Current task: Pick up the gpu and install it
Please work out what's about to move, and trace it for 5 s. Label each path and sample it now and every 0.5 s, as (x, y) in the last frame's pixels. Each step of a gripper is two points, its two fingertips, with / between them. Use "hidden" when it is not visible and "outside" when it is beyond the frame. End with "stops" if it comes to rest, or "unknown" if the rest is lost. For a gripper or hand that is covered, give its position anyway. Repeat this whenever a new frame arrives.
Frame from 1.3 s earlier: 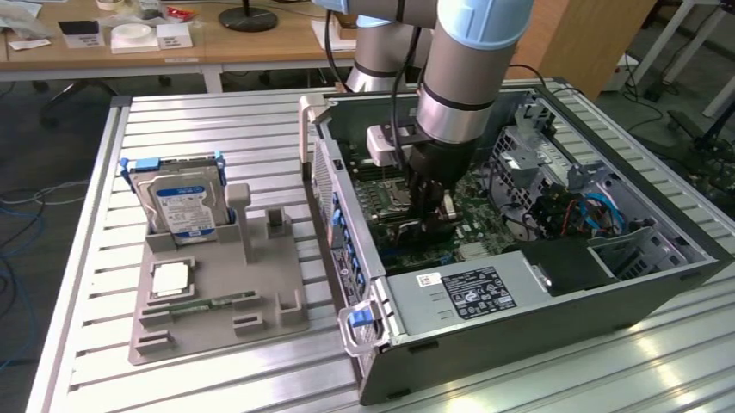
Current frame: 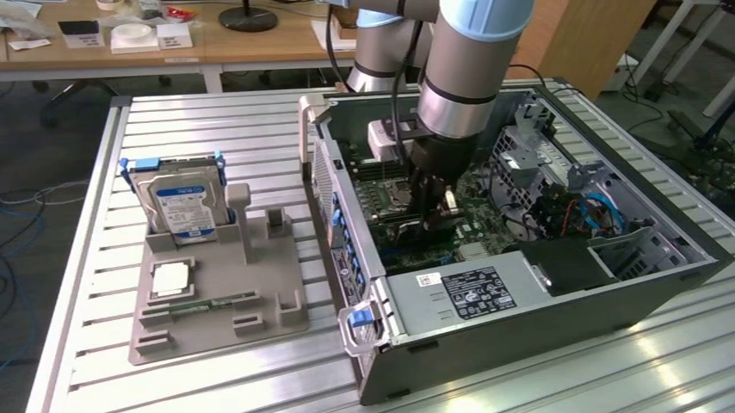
gripper: (414, 214)/(423, 233) (416, 208)/(425, 227) (418, 202)/(427, 222) (420, 196)/(429, 215) (422, 190)/(431, 210) stops

